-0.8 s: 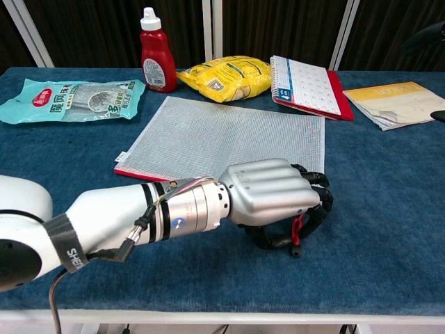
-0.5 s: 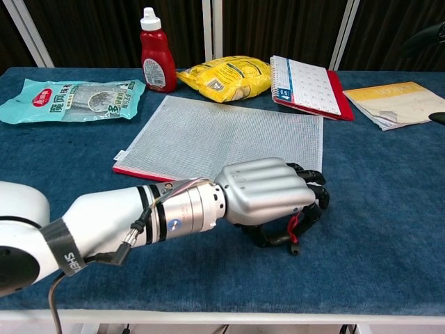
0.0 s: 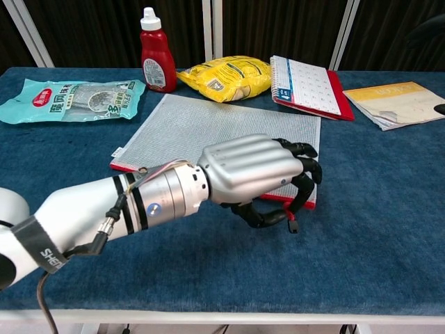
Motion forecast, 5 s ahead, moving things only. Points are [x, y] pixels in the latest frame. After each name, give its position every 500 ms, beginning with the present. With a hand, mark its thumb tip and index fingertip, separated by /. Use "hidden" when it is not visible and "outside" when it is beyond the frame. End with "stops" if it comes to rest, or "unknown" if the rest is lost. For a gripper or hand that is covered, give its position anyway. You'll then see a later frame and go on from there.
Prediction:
white mesh pouch with red zipper: [229, 145] [219, 134] [212, 130] [217, 126] [217, 126] [217, 125] [217, 123] [223, 118] [230, 113] [236, 105] [262, 90]
left robot hand: [286, 213]/[290, 209] [281, 126]/[287, 123] [263, 83]/[267, 77] [264, 60]/[268, 53] [261, 60]/[265, 53] [250, 63]/[253, 56] [237, 73]/[241, 66] [230, 87]/[234, 79] [228, 97]/[232, 90] [223, 105]/[227, 98] [195, 114]/[199, 107]
right robot hand: [434, 108]/[407, 45] [408, 116]/[380, 83] [322, 128]/[299, 104] [266, 109]/[280, 72] [254, 107]/[270, 75] [247, 107]/[266, 77] [242, 103]/[250, 76] [243, 97]/[242, 73] [250, 87]/[250, 55] [259, 73]/[261, 31] [276, 51]/[280, 17]

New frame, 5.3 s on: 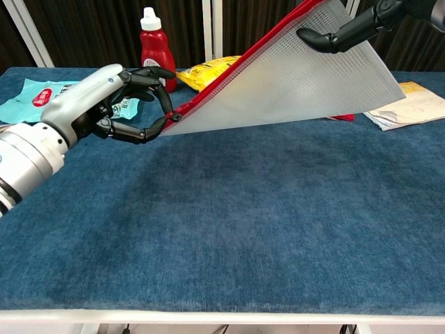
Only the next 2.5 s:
white mesh pouch with red zipper: [296, 78] [296, 78] [283, 101] [270, 141] [254, 181] [268, 196]
left robot hand: [165, 120]/[170, 113] [112, 125]/[115, 119] [78, 125]/[84, 110] [56, 117]/[68, 86] [22, 83]/[27, 45] outside
right robot hand: [297, 32]/[306, 1] [321, 22]/[329, 0] [314, 51]/[319, 29] [296, 105]/[294, 83] [343, 188]/[316, 148] [427, 212]/[366, 117]

